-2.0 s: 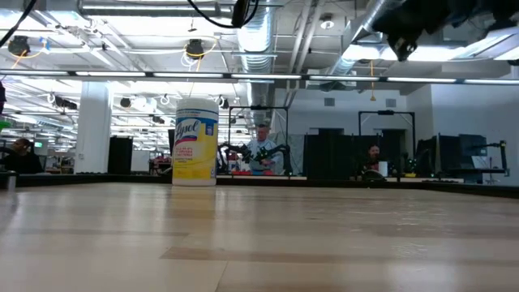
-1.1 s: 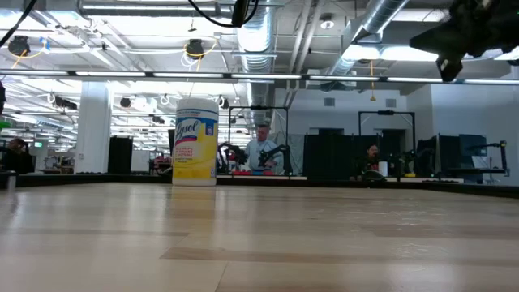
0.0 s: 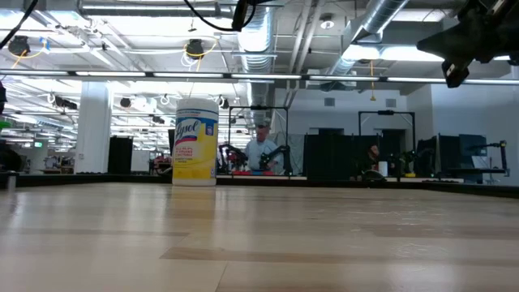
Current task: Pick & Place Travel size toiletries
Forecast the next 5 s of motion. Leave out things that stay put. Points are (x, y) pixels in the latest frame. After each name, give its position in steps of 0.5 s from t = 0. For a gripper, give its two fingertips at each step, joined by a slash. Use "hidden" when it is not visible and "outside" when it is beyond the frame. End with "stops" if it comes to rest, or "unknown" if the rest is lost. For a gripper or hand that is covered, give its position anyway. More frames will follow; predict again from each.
robot's left gripper: outside outside outside outside outside outside outside (169, 4)/(169, 4) (155, 21)/(155, 21) (136, 18)/(136, 18) outside
robot's right gripper: (417, 47)/(417, 47) (409, 61)/(409, 61) (402, 65)/(402, 65) (401, 69)/(401, 69) (401, 79)/(401, 79) stops

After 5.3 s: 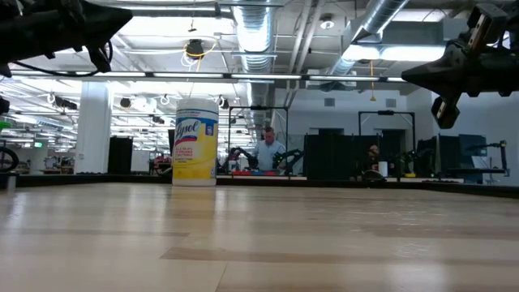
robot's left gripper: (135, 16)/(135, 16) (138, 31)/(138, 31) (141, 74)/(141, 74) (141, 76)/(141, 76) (137, 75)/(137, 74) (137, 73)/(137, 73) stops

